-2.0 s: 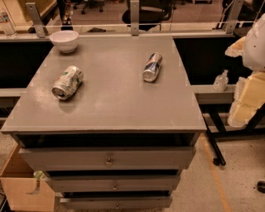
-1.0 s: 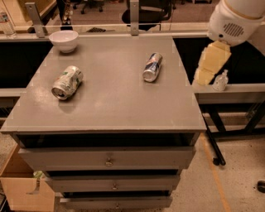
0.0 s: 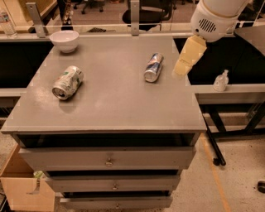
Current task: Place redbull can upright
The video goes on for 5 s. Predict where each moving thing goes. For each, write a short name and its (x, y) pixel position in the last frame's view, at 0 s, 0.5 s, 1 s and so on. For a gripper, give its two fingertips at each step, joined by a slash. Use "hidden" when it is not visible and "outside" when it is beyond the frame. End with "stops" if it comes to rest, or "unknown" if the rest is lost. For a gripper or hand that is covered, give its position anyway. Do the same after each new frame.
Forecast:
blue and silver Red Bull can: (154, 68) (155, 68) (154, 68) (155, 68) (155, 68) (155, 68) (155, 68) (154, 67) (154, 67) (153, 63) (149, 55)
robot gripper: (176, 77)/(203, 31) (159, 69)/(193, 33) (137, 58)/(185, 38) (129, 55)/(180, 45) (127, 54)/(179, 51) (128, 55)/(179, 55) (130, 56)/(180, 60) (134, 60)/(175, 64) (145, 66)/(164, 68) (144, 62)/(161, 63) (140, 53)/(157, 53)

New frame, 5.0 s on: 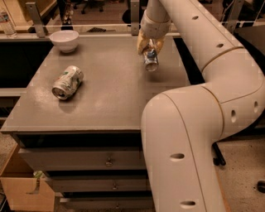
blue and silver Red Bull can: (149, 55) (148, 48) (145, 51) (142, 54) (144, 54) (145, 53) (147, 55) (149, 57) (150, 59) (152, 60) (153, 60)
robot gripper: (140, 53)/(157, 53) (134, 45)/(152, 42) (131, 48)/(145, 42) (130, 53)/(139, 44) (132, 53)/(140, 44) (134, 52)/(142, 43) (138, 55)/(143, 45) (140, 58)/(144, 47) (142, 60)/(146, 48) (145, 60)/(148, 49) (146, 61)/(149, 50)

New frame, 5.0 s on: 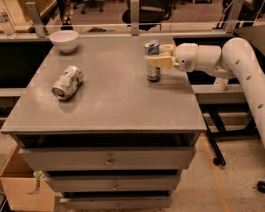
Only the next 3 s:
robot gripper: (146, 61)/(149, 50) (147, 61)/(150, 50) (147, 61)/(150, 50) (145, 62)/(149, 50) (142, 64)/(148, 49) (146, 72)/(151, 45) (148, 73)/(154, 40)

